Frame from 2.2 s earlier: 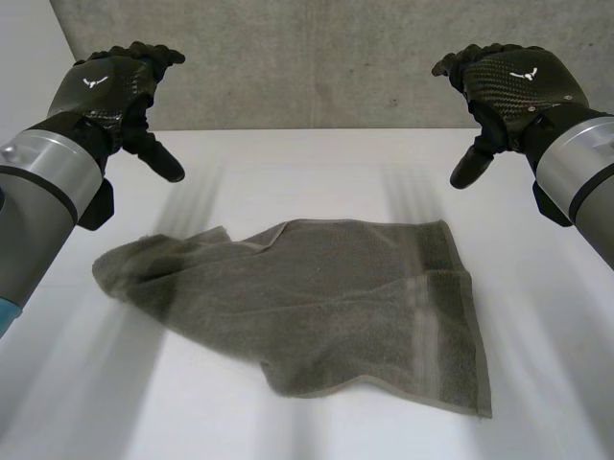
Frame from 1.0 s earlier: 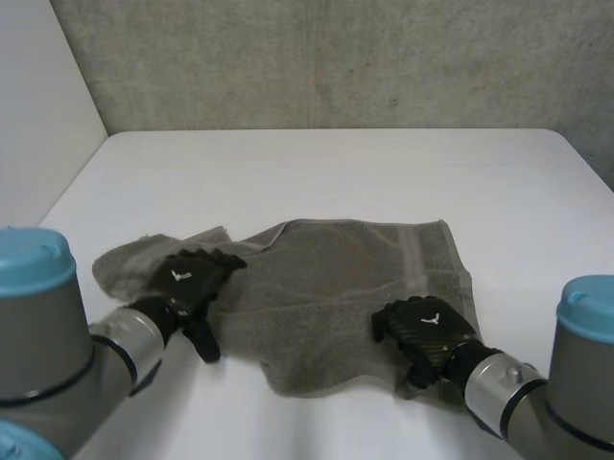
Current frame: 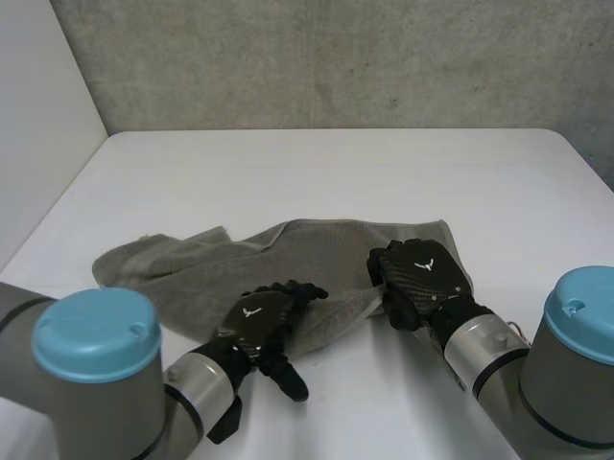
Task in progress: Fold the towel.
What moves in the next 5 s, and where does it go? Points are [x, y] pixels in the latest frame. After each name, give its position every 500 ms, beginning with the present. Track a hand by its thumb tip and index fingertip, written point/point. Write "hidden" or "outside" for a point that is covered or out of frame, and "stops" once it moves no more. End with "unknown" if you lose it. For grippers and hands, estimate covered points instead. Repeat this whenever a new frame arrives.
gray towel: [306, 287] [303, 277] [302, 283] [306, 278] [311, 271] [292, 250] [274, 228] [268, 263] [276, 335] stops
left robot hand: [302, 397]/[325, 294] [279, 323]/[266, 258] [211, 309]/[214, 274] [216, 293]/[224, 267] [210, 261]/[221, 244] [188, 202]/[199, 185] [167, 143]/[177, 125] [171, 173]/[185, 131] [220, 295]/[239, 215] [246, 321]/[259, 262] [226, 303]/[233, 277]
right robot hand: [391, 304]/[376, 283] [393, 298]/[380, 278] [401, 287]/[390, 267] [424, 272]/[411, 254] [453, 255]/[439, 237] [453, 196]/[440, 177] [453, 138]/[441, 118] [440, 160]/[428, 139] [421, 250]/[408, 228] [422, 256]/[409, 235] [425, 262]/[412, 241]

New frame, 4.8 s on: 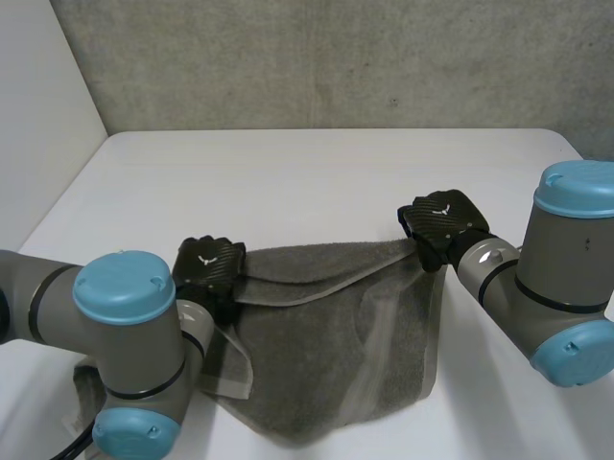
gray towel: [276, 336] [282, 332] [301, 297] [286, 249] [299, 195] [300, 206] [299, 216] [301, 219] [305, 225] stops
left robot hand: [234, 309]/[239, 283] [207, 279]/[216, 257] [163, 196]/[176, 183] [179, 158]/[187, 139] [182, 205]/[191, 186] [176, 255]/[190, 234] [173, 252]/[185, 235] [173, 280]/[189, 237] [176, 300]/[194, 248] [212, 304]/[230, 242] [188, 268]/[188, 248]
right robot hand: [422, 257]/[410, 236] [438, 256]/[422, 236] [466, 201]/[447, 184] [430, 164]/[418, 144] [428, 208]/[414, 186] [432, 251]/[418, 224] [446, 263]/[435, 244] [471, 253]/[463, 238] [490, 257]/[482, 241] [486, 261]/[478, 244] [485, 264]/[477, 249]

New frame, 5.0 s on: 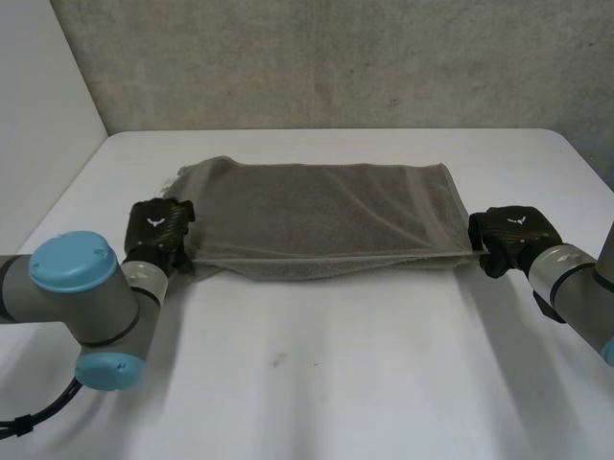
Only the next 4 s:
gray towel: [306, 221] [306, 226] [305, 228] [307, 226] [310, 222] [328, 273] [335, 283] [332, 276] [329, 270]
left robot hand: [188, 268]/[188, 248] [169, 290]/[175, 245] [173, 312]/[182, 267] [175, 300]/[185, 267] [168, 282]/[176, 263] [121, 345]/[134, 326] [152, 286]/[166, 269] [173, 252]/[195, 207] [181, 241]/[208, 174]
right robot hand: [485, 264]/[477, 249] [485, 266]/[477, 251] [485, 269]/[476, 254] [486, 268]/[478, 254] [490, 264]/[482, 248] [559, 313]/[544, 296] [526, 263]/[509, 242] [504, 222]/[485, 173] [498, 203]/[477, 132]

